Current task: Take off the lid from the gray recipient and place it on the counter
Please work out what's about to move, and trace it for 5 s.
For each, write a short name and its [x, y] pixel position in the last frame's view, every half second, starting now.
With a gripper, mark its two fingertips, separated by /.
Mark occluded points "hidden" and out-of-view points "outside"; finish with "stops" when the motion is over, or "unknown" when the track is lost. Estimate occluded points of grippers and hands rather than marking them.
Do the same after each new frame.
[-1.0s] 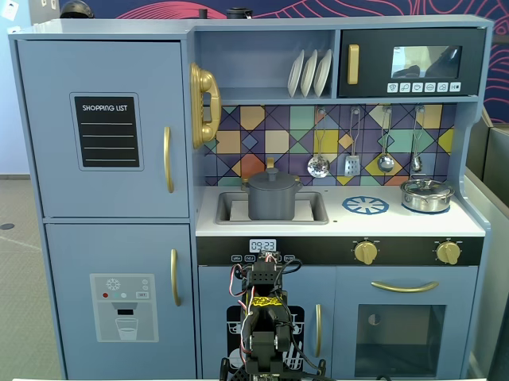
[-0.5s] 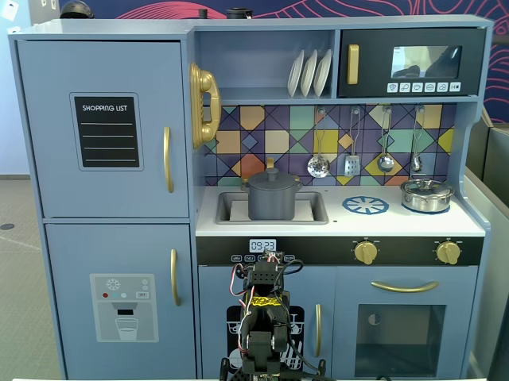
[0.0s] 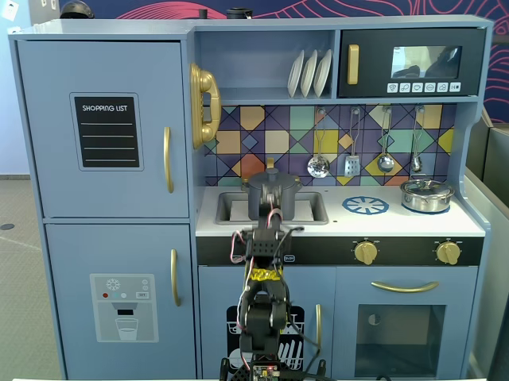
gray pot lid: [272, 179] [272, 179] [272, 179] [272, 179] [280, 181] [317, 188] [355, 195] [363, 202] [363, 209] [363, 214] [363, 214]
black robot gripper: [268, 217]/[274, 217] [265, 179]/[280, 178] [266, 177]/[279, 176] [267, 175]/[278, 175] [276, 175]/[284, 175] [313, 183]/[322, 182] [351, 191]/[361, 189] [359, 197]/[369, 194] [359, 204]/[371, 199] [358, 206]/[375, 199] [302, 222]/[316, 230]

